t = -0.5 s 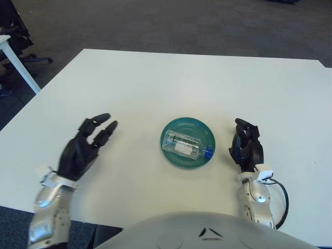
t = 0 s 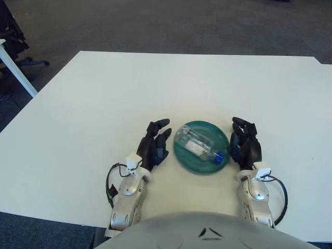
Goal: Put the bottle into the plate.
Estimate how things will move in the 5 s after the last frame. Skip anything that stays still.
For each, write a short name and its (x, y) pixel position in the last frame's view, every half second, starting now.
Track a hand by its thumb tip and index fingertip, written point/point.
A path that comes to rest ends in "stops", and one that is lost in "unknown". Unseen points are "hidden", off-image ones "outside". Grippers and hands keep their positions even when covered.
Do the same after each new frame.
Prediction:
clear plastic bottle with blue cap: (199, 144) (204, 144) (209, 143) (208, 143) (205, 144) (205, 144) (206, 144) stops
green round plate: (202, 147) (205, 149) (208, 150) stops
left robot hand: (171, 129)/(169, 121) (172, 126)/(171, 118) (173, 124)/(173, 115) (173, 121)/(173, 112) (173, 119)/(171, 110) (172, 118)/(170, 109) (171, 116)/(169, 108) (170, 113)/(167, 106) (169, 110)/(166, 104) (168, 107)/(165, 102) (167, 111)/(163, 105)
right robot hand: (233, 124)/(233, 119) (233, 124)/(233, 118) (233, 123)/(233, 117) (233, 123)/(234, 117) (234, 122)/(235, 117) (236, 123)/(237, 118) (240, 125)/(242, 119) (246, 126)/(248, 119) (253, 127)/(254, 120) (256, 127)/(258, 120) (256, 127)/(258, 120)

